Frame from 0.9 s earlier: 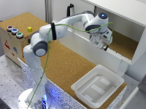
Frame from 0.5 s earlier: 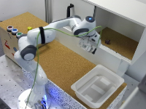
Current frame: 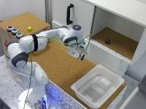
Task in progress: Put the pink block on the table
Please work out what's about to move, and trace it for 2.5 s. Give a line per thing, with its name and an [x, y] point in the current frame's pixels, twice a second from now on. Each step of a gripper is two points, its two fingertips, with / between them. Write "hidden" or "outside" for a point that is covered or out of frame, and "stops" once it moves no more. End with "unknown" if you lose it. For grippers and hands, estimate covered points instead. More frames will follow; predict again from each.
reddish pink block: [81, 57] [81, 61] [81, 65] [82, 67] stops
gripper: [81, 53]/[80, 51] [79, 57]/[79, 55] [79, 63]/[79, 60] [83, 64]/[82, 62] [84, 63]/[84, 61] [81, 61]/[80, 55]

